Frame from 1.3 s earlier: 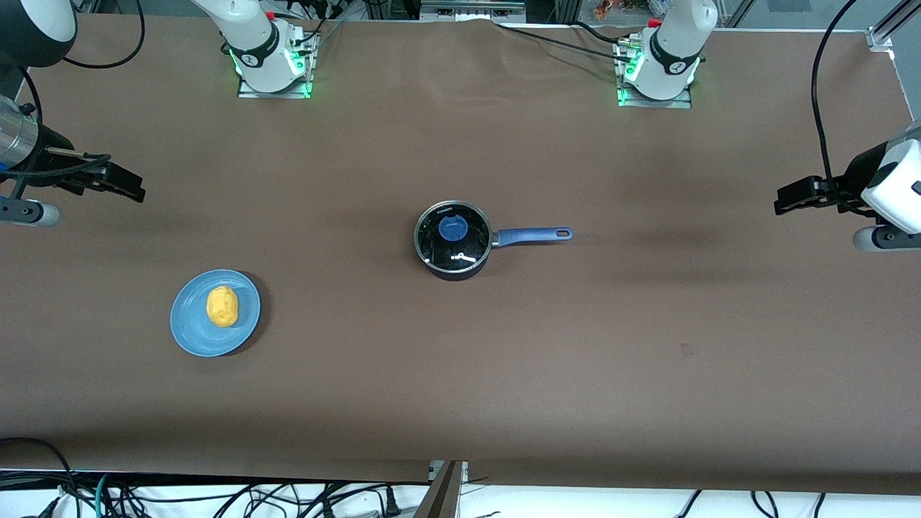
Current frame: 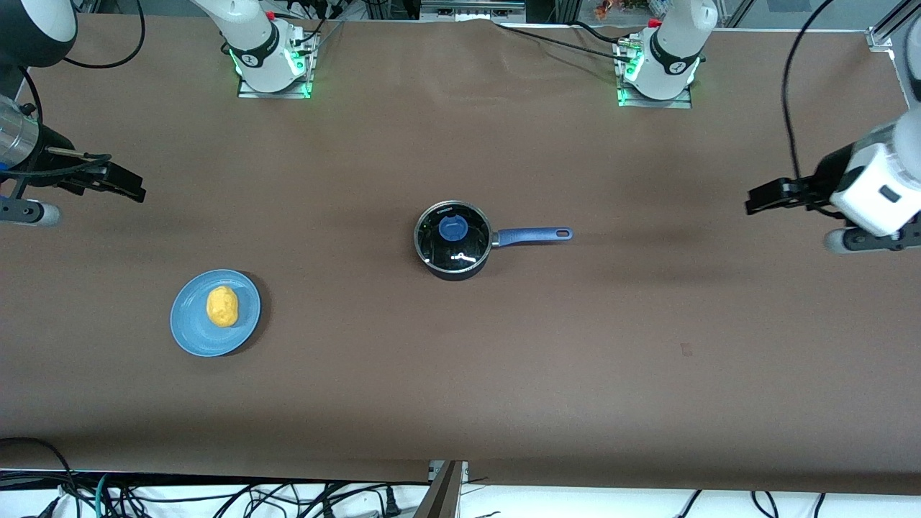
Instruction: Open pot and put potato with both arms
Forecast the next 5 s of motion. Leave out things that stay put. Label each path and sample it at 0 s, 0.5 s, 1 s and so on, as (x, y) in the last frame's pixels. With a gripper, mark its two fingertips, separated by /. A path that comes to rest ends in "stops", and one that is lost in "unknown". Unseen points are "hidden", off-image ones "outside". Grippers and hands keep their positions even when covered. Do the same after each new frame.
glass lid with blue knob: (453, 236) (453, 236) (453, 236) (453, 236) (453, 236) (453, 236) (455, 237) (517, 265) (623, 293) (710, 301) (713, 294)
robot's left gripper: (748, 208)/(803, 204) (566, 243)/(613, 232) (465, 247)/(506, 234) (437, 237)/(475, 225) (434, 234)/(471, 221) (436, 233)/(467, 222) (439, 234)/(464, 224) (484, 256)/(514, 247) (626, 297)/(658, 295) (708, 301)/(737, 302) (704, 290)/(729, 286)

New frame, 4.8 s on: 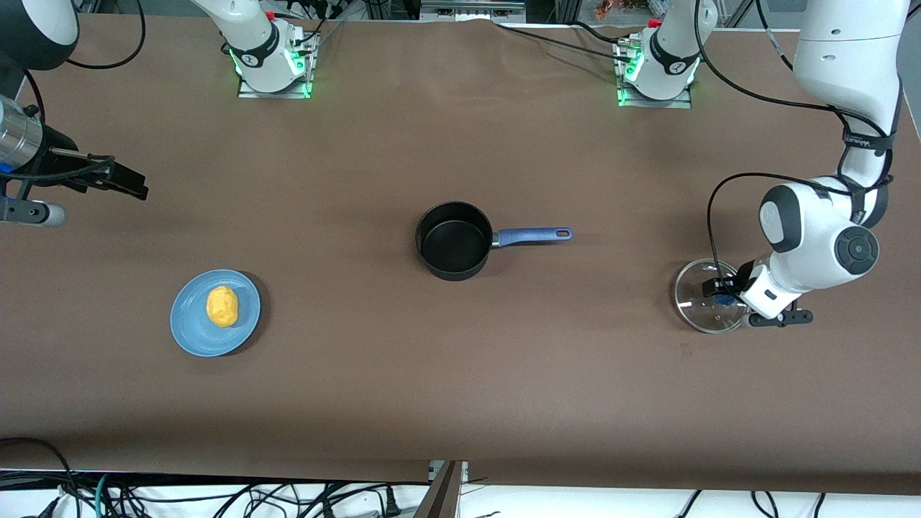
yellow potato: (222, 305) (222, 305) (222, 305) (221, 306) (219, 306) (212, 305) (274, 266) (401, 232) (434, 239) (452, 243) (453, 242)
robot's left gripper: (704, 293)/(730, 292) (705, 289)/(730, 284) (733, 269)/(775, 265) (774, 233)/(825, 233) (745, 205)/(799, 205) (756, 207)/(812, 205) stops
robot's right gripper: (88, 188)/(143, 194) (124, 231)/(173, 237) (162, 282)/(206, 284) (191, 302)/(231, 300) (205, 309)/(230, 307) (199, 305)/(226, 303) (259, 262)/(287, 266) (381, 223)/(407, 233) (439, 225)/(462, 235) (439, 236)/(461, 245) (436, 234)/(470, 249)

